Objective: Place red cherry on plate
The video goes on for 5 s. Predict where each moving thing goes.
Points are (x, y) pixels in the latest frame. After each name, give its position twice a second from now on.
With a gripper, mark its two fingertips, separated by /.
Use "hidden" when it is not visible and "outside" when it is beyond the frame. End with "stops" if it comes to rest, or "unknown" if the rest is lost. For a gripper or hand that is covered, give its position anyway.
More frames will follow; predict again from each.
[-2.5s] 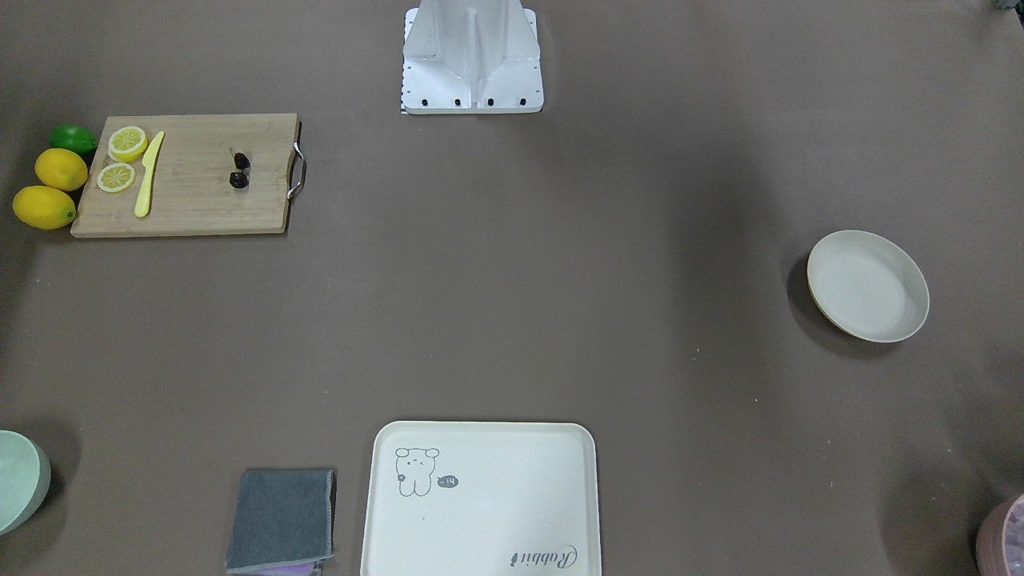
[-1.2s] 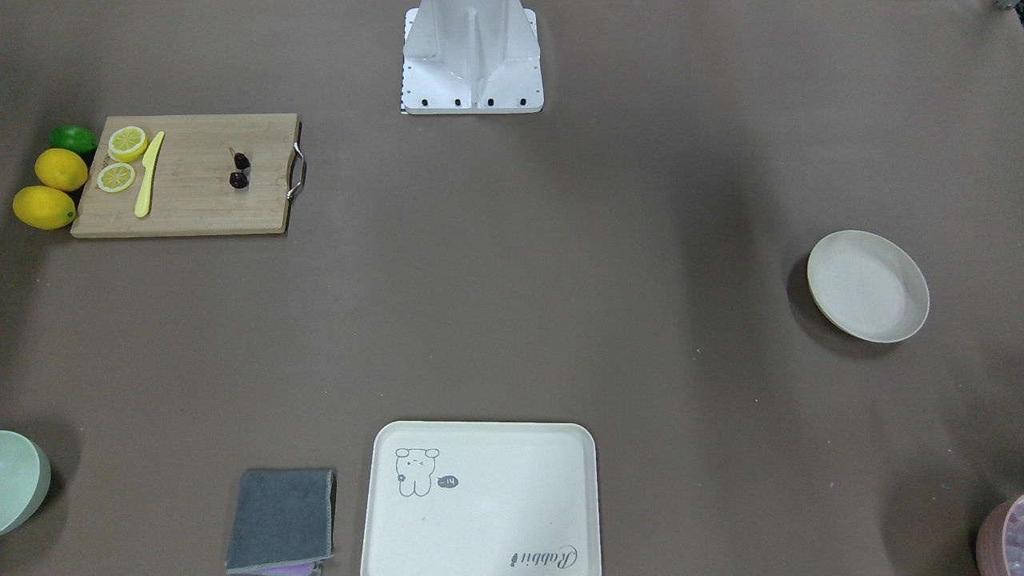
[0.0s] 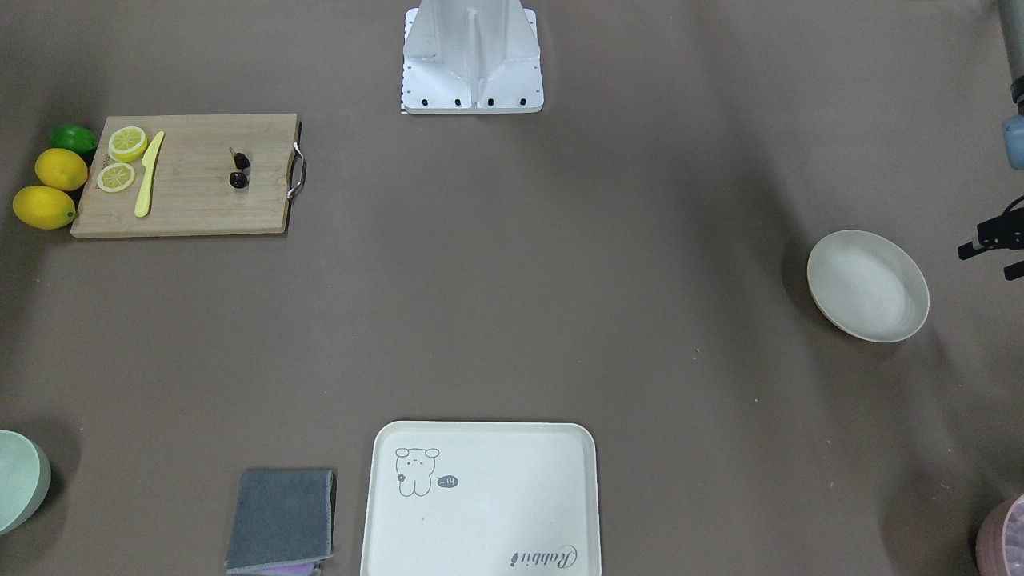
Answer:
round cream plate: (867, 286) (867, 286) (867, 286) (866, 286) (848, 277) (831, 268) (746, 258) (640, 247) (535, 237) (471, 221) (467, 232)
robot's left gripper: (1006, 274)/(963, 255) (958, 288)/(914, 271) (939, 292)/(899, 277) (938, 293)/(901, 279) (914, 291)/(910, 290) (896, 288)/(893, 287) (865, 282)/(863, 280) (769, 267)/(766, 266) (608, 246)/(605, 245) (538, 227)/(536, 227) (523, 253)/(521, 253)

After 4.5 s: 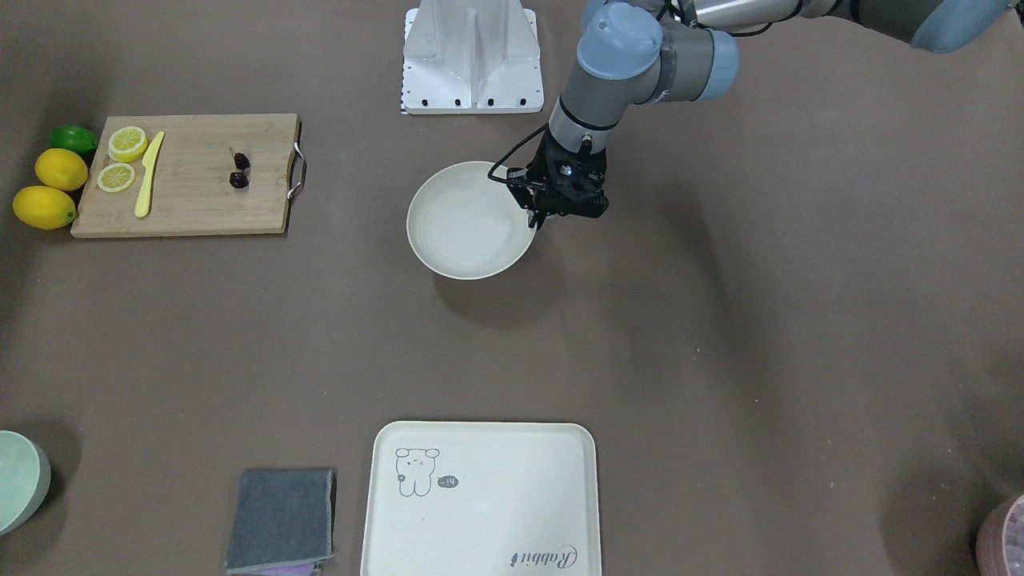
round cream plate: (470, 221) (467, 232) (464, 244) (461, 254) stops
robot's left gripper: (538, 227)/(535, 227) (523, 253)/(521, 253) (524, 263)/(519, 261) (574, 279)/(533, 268) (740, 288)/(688, 272) (943, 259)/(897, 241) (1008, 235)/(967, 223) (1011, 242)/(970, 231) (1013, 250)/(971, 239) (1014, 257)/(971, 244) (1015, 259)/(971, 245)
robot's right gripper: outside outside outside outside outside outside (62, 124)/outside (121, 141)/(42, 153) (184, 158)/(113, 166) (217, 161)/(155, 167) (238, 161)/(182, 165)

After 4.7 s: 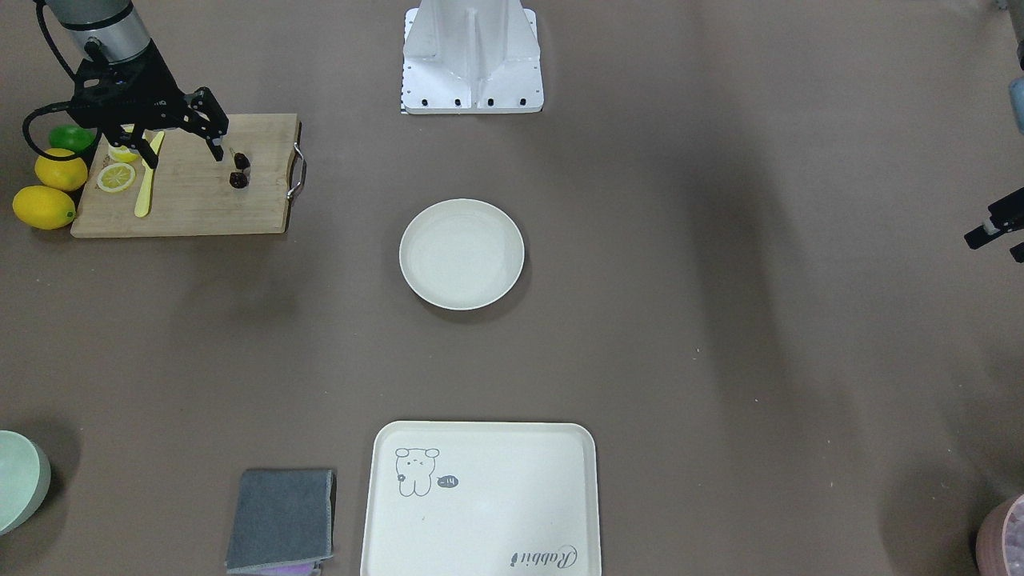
pair of dark red cherries: (238, 170) (238, 170) (238, 170) (236, 171) (233, 166) (231, 159) (229, 153) (248, 146) (269, 138) (291, 131) (361, 183)
robot's right gripper: (220, 160)/(160, 166) (245, 163)/(191, 167) (250, 168)/(205, 171) (244, 182)/(218, 185) (242, 181)/(220, 183) (239, 179)/(223, 181) (237, 164)/(223, 166) (213, 135)/(198, 137) (214, 123)/(197, 124) (299, 136)/(281, 136) (395, 206)/(378, 206)

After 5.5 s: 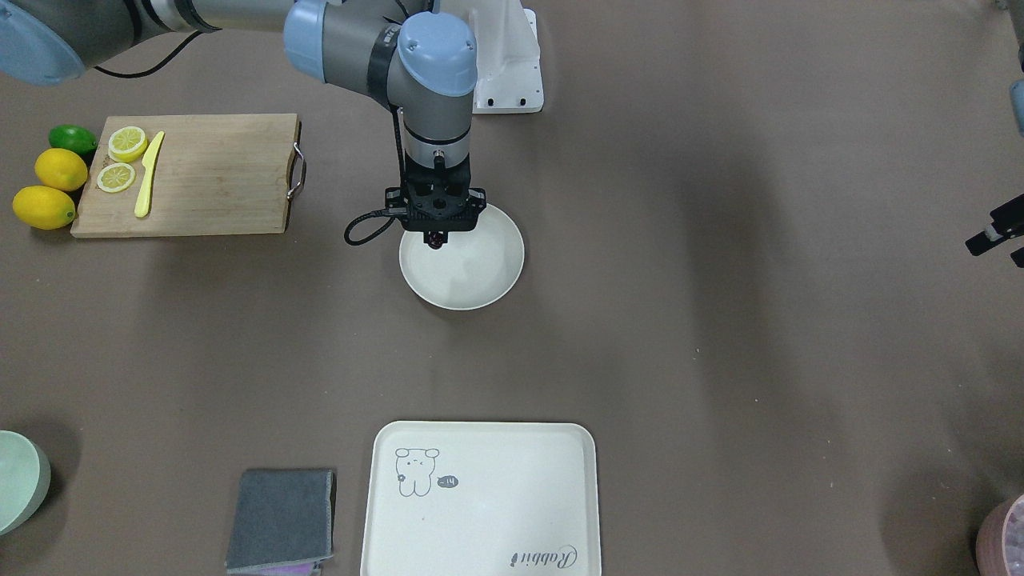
round cream plate: (461, 254) (461, 254) (462, 256) (465, 264) (468, 272) stops
pair of dark red cherries: (435, 238) (449, 226) (459, 220) (460, 228) (461, 237) (457, 252) (450, 272) (464, 284) (474, 291) stops
robot's left gripper: (1016, 262)/(973, 250) (1017, 259)/(974, 247) (1017, 258)/(974, 246) (1016, 255)/(974, 243) (1015, 255)/(973, 243) (1013, 256)/(971, 244) (1012, 256)/(971, 245) (1012, 256)/(971, 245) (1011, 254)/(971, 244) (999, 247)/(964, 239) (970, 245)/(933, 233)
robot's right gripper: (441, 242)/(426, 242) (459, 232)/(445, 232) (465, 220)/(452, 220) (458, 228)/(445, 228) (463, 243)/(449, 243) (461, 257)/(447, 257) (455, 277)/(441, 276) (459, 285)/(433, 283) (480, 255)/(420, 253) (322, 231)/(244, 235) (76, 242)/outside

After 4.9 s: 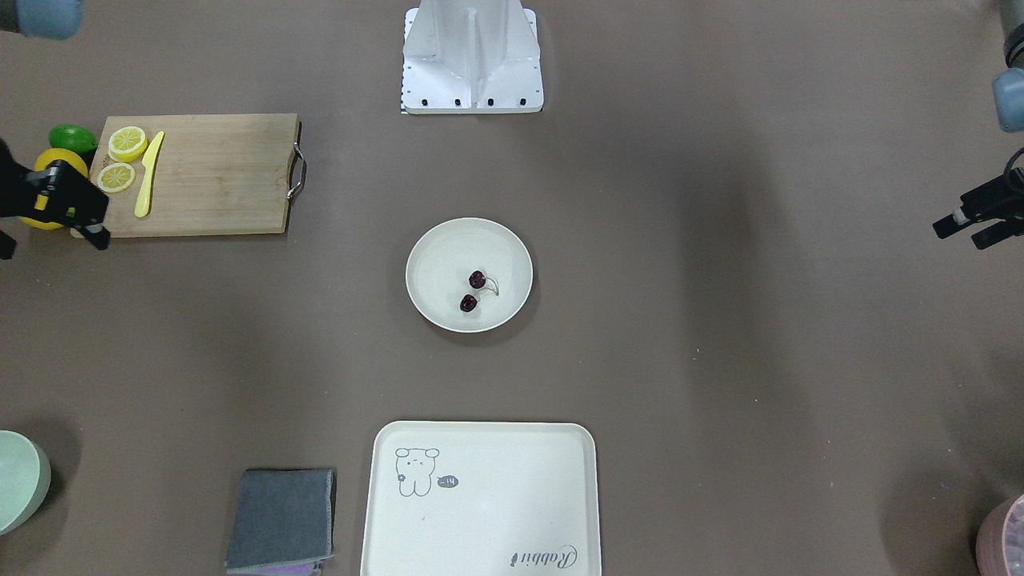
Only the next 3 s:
robot's left gripper: (977, 244)/(940, 233) (955, 252)/(914, 232) (982, 229)/(940, 205) (999, 226)/(956, 207) outside outside outside
robot's right gripper: (103, 242)/(16, 250) outside outside outside outside outside outside

